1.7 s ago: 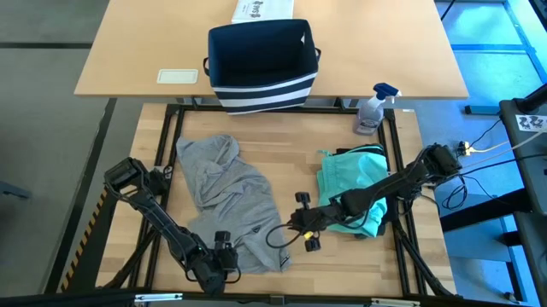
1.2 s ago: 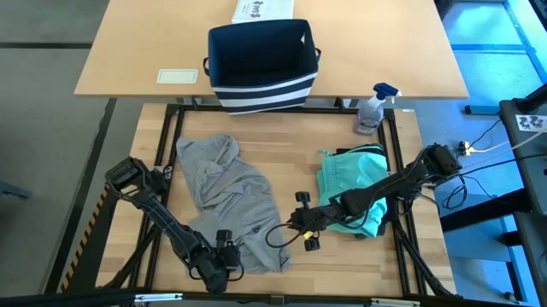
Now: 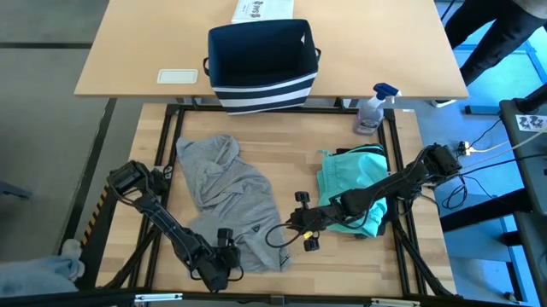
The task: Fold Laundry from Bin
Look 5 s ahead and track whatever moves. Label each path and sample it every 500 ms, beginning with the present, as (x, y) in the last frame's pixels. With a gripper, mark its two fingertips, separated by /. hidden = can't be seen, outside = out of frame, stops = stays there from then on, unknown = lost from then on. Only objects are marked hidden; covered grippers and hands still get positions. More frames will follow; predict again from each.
robot's left gripper: (238, 252)/(236, 266) (241, 255)/(239, 269) (240, 261)/(239, 266) (240, 268)/(240, 268) (241, 275)/(241, 275) (234, 262)/(233, 263) (238, 258)/(237, 268) (236, 257)/(235, 264) (237, 257)/(237, 261) (242, 269)/(242, 269) (240, 275)/(240, 276)

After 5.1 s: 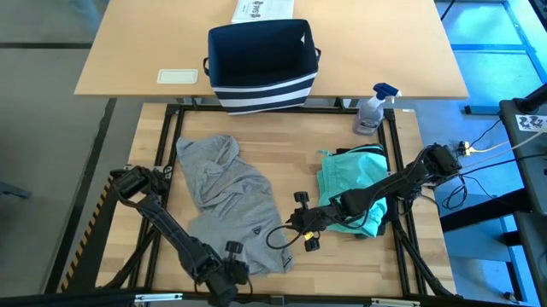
robot's left gripper: (240, 275)/(240, 277) (241, 272)/(239, 282) (243, 263)/(242, 273) (247, 260)/(246, 265) (244, 253)/(243, 253) (243, 245)/(243, 245) (243, 244)/(243, 244) (247, 238)/(247, 238) (249, 232)/(249, 232) (252, 221)/(252, 221) (256, 213)/(256, 213)
robot's right gripper: (287, 227)/(286, 223) (287, 227)/(286, 223) (287, 227)/(286, 223) (294, 236)/(293, 232) (299, 252)/(298, 248) (296, 250)/(291, 239) (285, 249)/(277, 235) (282, 246)/(274, 234) (275, 238)/(271, 227) (275, 237)/(270, 226) (267, 230)/(266, 217)

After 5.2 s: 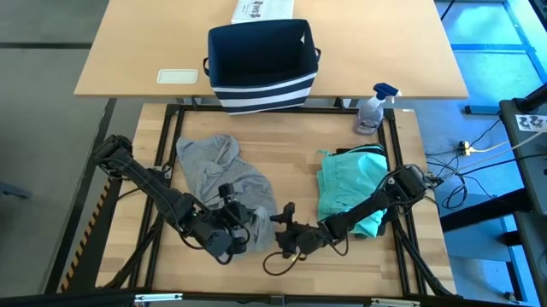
gray garment: (230, 198) (231, 199) (233, 200) (246, 216) (254, 223) stops
robot's left gripper: (256, 212)/(256, 212) (243, 220)/(243, 220) (230, 247)/(230, 247) (236, 269)/(236, 269) (238, 259)/(236, 267) (230, 213)/(231, 219) (221, 183)/(223, 187) (218, 177)/(220, 180) (220, 178)/(221, 178) (212, 159)/(212, 159) (188, 163)/(188, 163)
robot's right gripper: (265, 230)/(266, 217) (272, 228)/(272, 227) (281, 219)/(281, 219) (305, 236)/(305, 236) (321, 241)/(321, 240) (331, 244)/(328, 234) (314, 221)/(311, 211) (282, 194)/(280, 186) (265, 174)/(264, 167) (261, 173)/(261, 165) (261, 165)/(260, 157)

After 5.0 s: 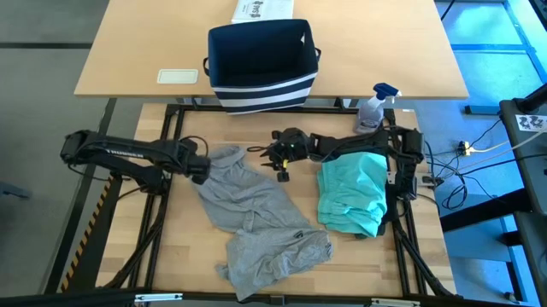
robot's left gripper: (188, 163)/(188, 163) (176, 165)/(176, 165) (192, 157)/(194, 158) (225, 149)/(226, 151) (233, 149)/(237, 156) (230, 147)/(234, 154) (230, 144)/(233, 150) (230, 146)/(233, 152) stops

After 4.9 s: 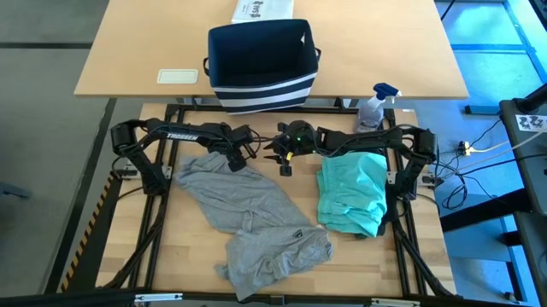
robot's left gripper: (233, 145)/(236, 152) (232, 145)/(235, 152) (231, 147)/(231, 147) (239, 153)/(239, 153) (232, 144)/(232, 144) (233, 143)/(233, 143) (218, 134)/(218, 134) (210, 127)/(211, 128) (224, 143)/(225, 144) (219, 163)/(220, 164) (216, 161)/(218, 167)
robot's right gripper: (264, 157)/(264, 149) (264, 157)/(264, 149) (264, 157)/(264, 149) (264, 157)/(264, 149) (262, 173)/(261, 166) (266, 194)/(266, 193) (274, 206)/(274, 206) stops

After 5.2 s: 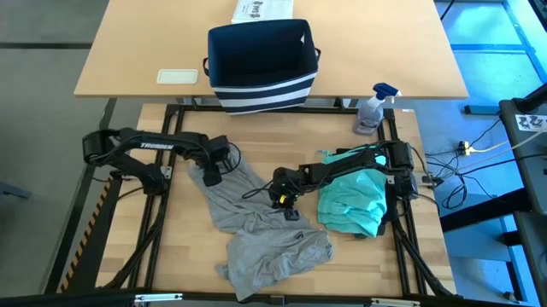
robot's left gripper: (213, 163)/(216, 170) (216, 153)/(219, 161) (217, 156)/(218, 163) (213, 146)/(213, 146) (205, 138)/(205, 139) (221, 150)/(223, 155) (237, 199)/(236, 205) (236, 205)/(235, 211) (239, 202)/(238, 208) (239, 203)/(236, 211) (235, 207)/(235, 208)

